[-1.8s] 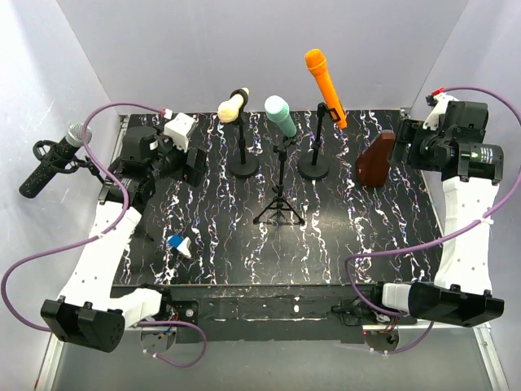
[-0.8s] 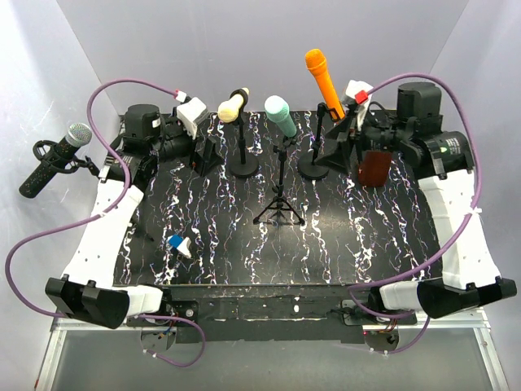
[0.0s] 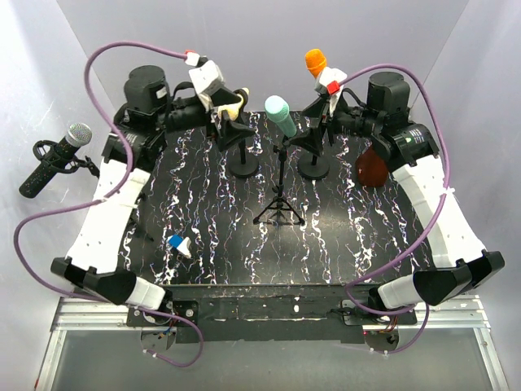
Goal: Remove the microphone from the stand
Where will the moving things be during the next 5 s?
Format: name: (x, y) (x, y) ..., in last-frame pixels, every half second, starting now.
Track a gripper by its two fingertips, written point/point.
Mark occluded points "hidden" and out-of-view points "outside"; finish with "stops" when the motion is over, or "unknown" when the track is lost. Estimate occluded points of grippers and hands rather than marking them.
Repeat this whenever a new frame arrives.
robot's left gripper: (241, 100)/(255, 130) (270, 97)/(282, 127) (274, 96)/(288, 128) (266, 102)/(282, 134) (257, 99)/(276, 131) (262, 99)/(281, 129) (265, 108)/(282, 139) (280, 96)/(292, 120) (285, 103)/(290, 118) (276, 97)/(288, 122) (274, 103)/(283, 119)
robot's right gripper: (289, 139)/(299, 114) (293, 149)/(305, 128) (296, 142)/(304, 120) (287, 143)/(290, 122) (285, 146)/(288, 132) (291, 152)/(302, 139) (293, 148)/(305, 137) (293, 148)/(305, 137) (291, 149)/(302, 139) (289, 148)/(300, 137) (287, 147)/(297, 137)

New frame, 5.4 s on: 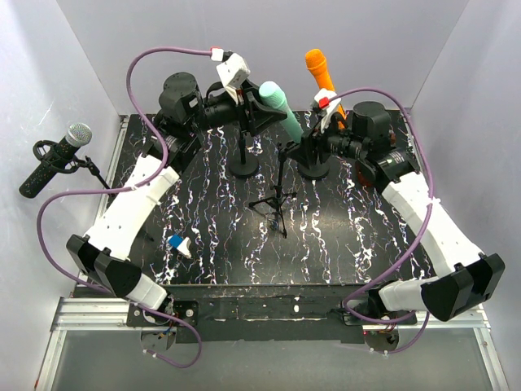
mint green microphone: (282, 112) (277, 111) (279, 105) (286, 105) (289, 107) (283, 101) (280, 89) (319, 101) (364, 158) (378, 230) (385, 237)
robot's left gripper: (280, 100)/(287, 112) (276, 104)/(282, 117) (257, 86)/(276, 114) (261, 127)/(272, 153) (288, 140)/(295, 160) (299, 144)/(301, 153) (302, 144)/(304, 152) (296, 135)/(305, 160) (291, 128)/(302, 155) (291, 118)/(303, 146) (290, 114)/(303, 142)
robot's right gripper: (286, 153)/(300, 137) (281, 138)/(291, 116) (277, 125)/(281, 116) (285, 125)/(290, 116) (289, 128)/(294, 118) (289, 126)/(294, 117) (271, 118)/(274, 105) (307, 100)/(315, 90) (361, 184)/(370, 178) (379, 239)/(385, 231) (381, 262)/(387, 256)

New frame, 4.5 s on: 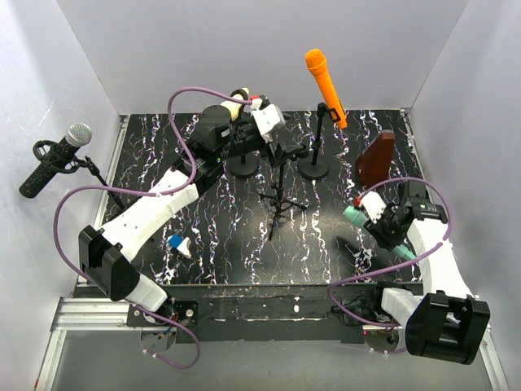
mint green microphone: (378, 232) (385, 238) (391, 242) (385, 245) (379, 247) (375, 247) stops
black tripod stand: (281, 191) (281, 191) (281, 191) (281, 191) (281, 191) (281, 191) (282, 189) (283, 185) (285, 181) (287, 180) (290, 186)
robot's left gripper: (291, 117)/(303, 146) (290, 114)/(303, 143) (290, 118)/(303, 147) (285, 112)/(299, 142) (271, 130)/(283, 162) (283, 140)/(292, 167) (290, 148)/(295, 160) (284, 139)/(291, 148) (286, 135)/(294, 141) (287, 135)/(295, 142) (253, 147)/(268, 177)
robot's right gripper: (380, 244)/(386, 237) (382, 259)/(389, 254) (388, 253)/(398, 253) (382, 243)/(404, 244) (368, 216)/(390, 210) (332, 220)/(345, 206) (313, 204)/(324, 191) (291, 189)/(301, 176) (281, 170)/(293, 154) (282, 158)/(283, 157) (287, 165)/(287, 165)

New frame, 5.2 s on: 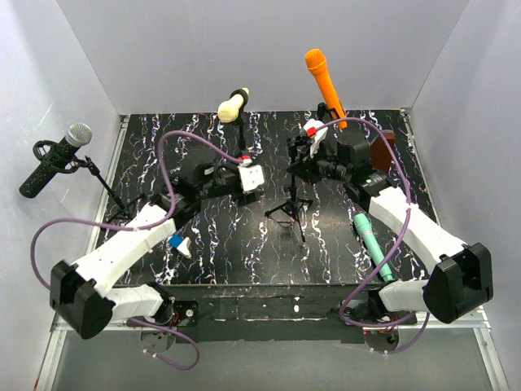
black tripod stand: (292, 190) (294, 192) (294, 192) (294, 192) (295, 194) (288, 198) (279, 205) stops
robot's left gripper: (262, 167)/(268, 189) (278, 185)/(280, 200) (284, 190)/(285, 201) (289, 186)/(291, 195) (289, 190)/(290, 196) (283, 197)/(284, 201) (274, 210)/(277, 212) (269, 214)/(271, 214) (255, 206)/(261, 201) (255, 195)/(263, 210) (266, 199)/(269, 207)
robot's right gripper: (288, 167)/(288, 167) (289, 169)/(289, 169) (290, 169)/(290, 169) (290, 168)/(290, 168) (291, 169)/(291, 169) (283, 180)/(283, 180) (272, 194)/(272, 194) (264, 198)/(264, 198) (265, 196)/(265, 196) (267, 190)/(267, 190) (267, 188)/(267, 188)

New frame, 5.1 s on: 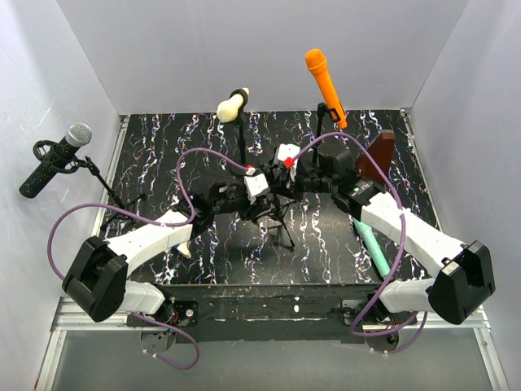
black tripod stand: (277, 207) (273, 202) (262, 199) (262, 198) (263, 198) (263, 198) (263, 198) (263, 198) (263, 198) (266, 199) (275, 200)
robot's left gripper: (267, 197)/(270, 206) (268, 199)/(271, 204) (255, 196)/(257, 196) (250, 205)/(252, 191) (239, 201)/(246, 190) (243, 200)/(252, 191) (248, 200)/(254, 188) (251, 197)/(257, 184) (249, 208)/(257, 195) (238, 214)/(250, 203) (228, 208)/(242, 204)
robot's right gripper: (267, 188)/(267, 188) (268, 186)/(268, 186) (255, 189)/(255, 189) (252, 189)/(252, 189) (254, 187)/(254, 187) (254, 187)/(254, 187) (256, 186)/(256, 186) (255, 186)/(255, 186) (255, 185)/(255, 185) (262, 184)/(262, 184) (284, 195)/(289, 182)

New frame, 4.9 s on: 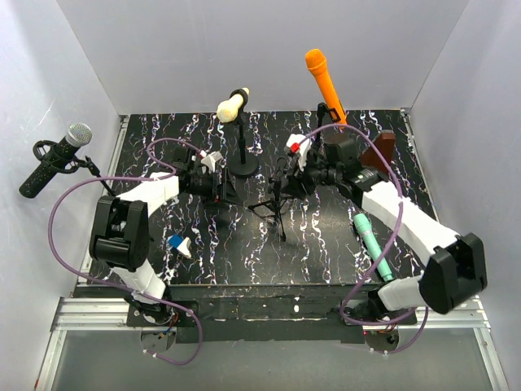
black tripod stand: (275, 200) (275, 200) (275, 200) (272, 194) (276, 175) (284, 181) (291, 187) stops
cream microphone: (232, 105) (232, 105) (232, 105) (232, 105) (232, 105) (232, 105) (233, 105) (238, 105) (231, 115) (226, 143) (227, 159)
black round-base stand: (243, 147) (243, 147) (243, 147) (243, 147) (243, 147) (243, 147) (243, 147) (245, 148) (246, 164) (243, 194) (243, 205)
robot's left gripper: (229, 208)/(243, 203) (224, 203)/(238, 202) (218, 203)/(233, 204) (214, 203)/(230, 206) (214, 195)/(230, 199) (221, 142)/(237, 149) (231, 132)/(243, 138) (250, 129)/(254, 131) (246, 143)/(247, 144) (247, 178)/(248, 180) (248, 188)/(249, 191)
robot's right gripper: (280, 190)/(285, 179) (293, 199)/(299, 185) (273, 192)/(280, 182) (268, 183)/(271, 179) (272, 162)/(276, 158) (279, 157)/(283, 153) (293, 162)/(306, 144) (296, 170)/(308, 152) (294, 169)/(305, 151) (261, 159)/(265, 133) (237, 176)/(232, 153)

